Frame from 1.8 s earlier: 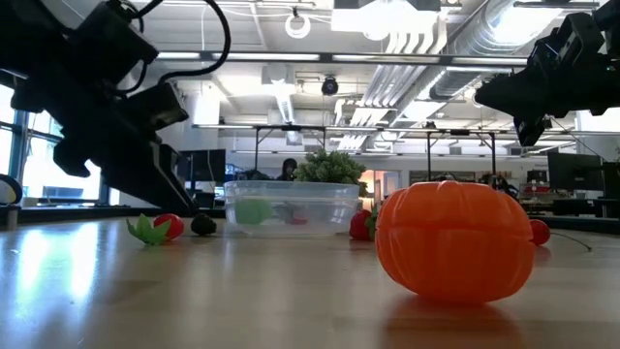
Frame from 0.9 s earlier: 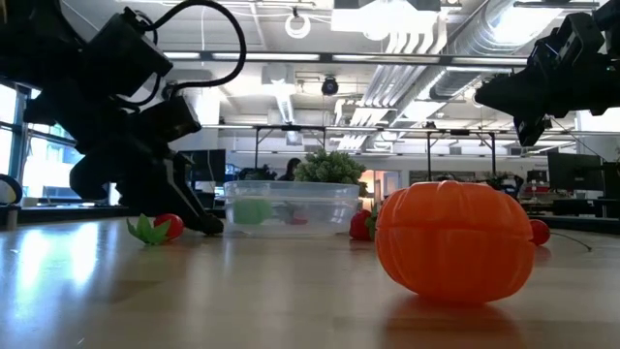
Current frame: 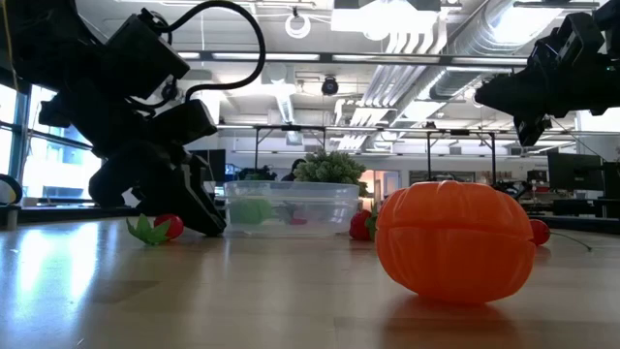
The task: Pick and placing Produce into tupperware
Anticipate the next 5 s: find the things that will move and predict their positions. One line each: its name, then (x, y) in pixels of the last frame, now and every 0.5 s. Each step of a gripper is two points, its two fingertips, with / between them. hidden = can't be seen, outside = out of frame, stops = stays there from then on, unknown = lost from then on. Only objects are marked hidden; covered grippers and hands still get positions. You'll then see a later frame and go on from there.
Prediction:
blackberry: (212, 226) (212, 226) (210, 226) (207, 226) (189, 211) (219, 129) (264, 173) (263, 184) (262, 196) (262, 206) (272, 209)
robot's left gripper: (225, 216)/(221, 220) (222, 219)/(218, 223) (219, 222)/(216, 224) (218, 223)/(214, 226) (203, 199)/(198, 201) (235, 118)/(234, 119) (269, 159)/(268, 160) (264, 173)/(263, 174) (259, 182)/(258, 183) (258, 186)/(258, 188) (259, 185)/(257, 188)

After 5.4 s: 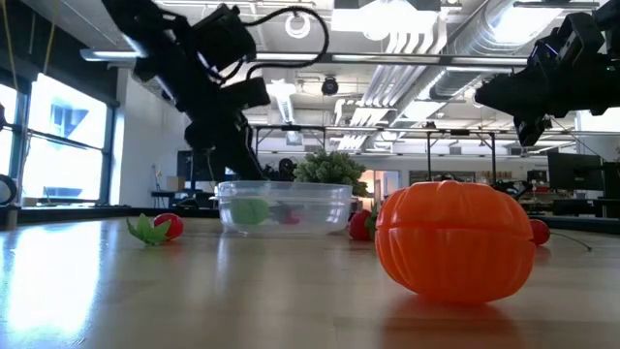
robot's left gripper: (265, 165)/(263, 167) (205, 126)/(205, 122) (164, 132)/(169, 129) (186, 170)/(194, 168) (178, 171)/(193, 168) (166, 193)/(184, 192) (168, 208)/(185, 209) (169, 216)/(186, 218) stops

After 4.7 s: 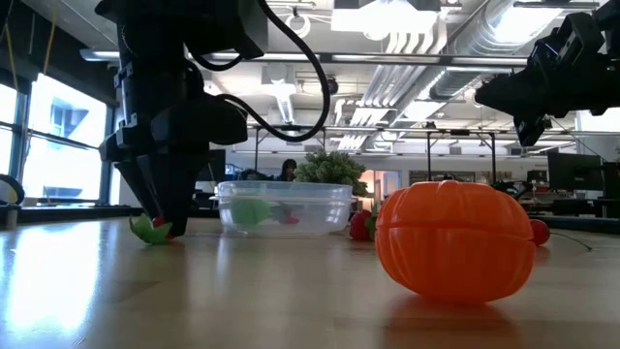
red strawberry with green leaves: (157, 229) (157, 223) (214, 149) (239, 170) (264, 190) (282, 207) (277, 210) (277, 210) (281, 212) (285, 214) (288, 215)
robot's left gripper: (172, 216)/(182, 217) (173, 207)/(183, 209) (229, 124)/(236, 125) (281, 134)/(285, 133) (294, 182)/(298, 180) (294, 190)/(297, 188) (290, 200)/(293, 199) (290, 201)/(292, 199) (286, 202)/(290, 199) (283, 165)/(286, 155) (213, 106)/(210, 92)

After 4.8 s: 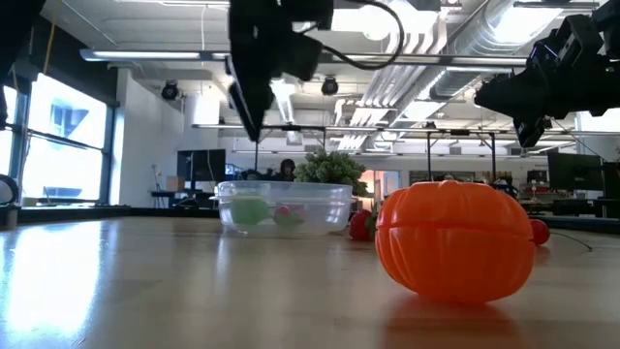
robot's left gripper: (251, 122)/(253, 108) (116, 111)/(98, 98) outside outside outside outside outside outside outside outside outside

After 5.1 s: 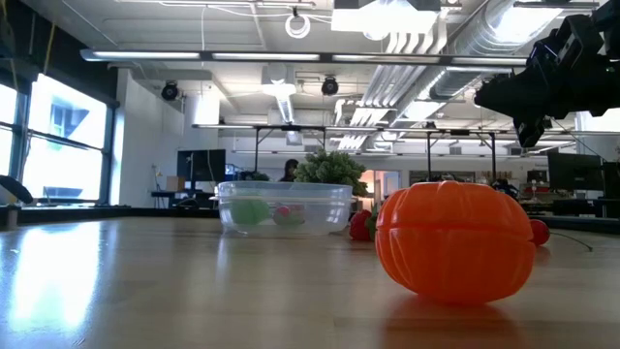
robot's left gripper: outside outside outside outside outside outside outside outside outside outside outside/(54, 117)

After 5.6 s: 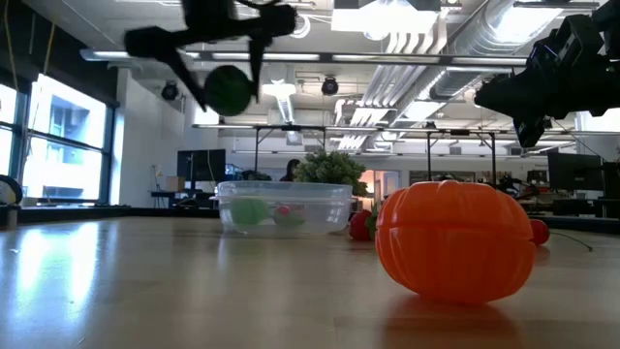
dark green toy watermelon: (228, 90) (262, 142) (273, 173) (271, 183) (270, 190) (276, 200) stops
robot's left gripper: (215, 99)/(260, 90) (254, 154)/(296, 148) (254, 179)/(297, 176) (248, 186)/(292, 184) (245, 186)/(294, 184) (248, 176)/(301, 173) (206, 110)/(262, 117) (81, 42)/(154, 48) outside/(49, 63) outside/(44, 157) outside/(31, 188)

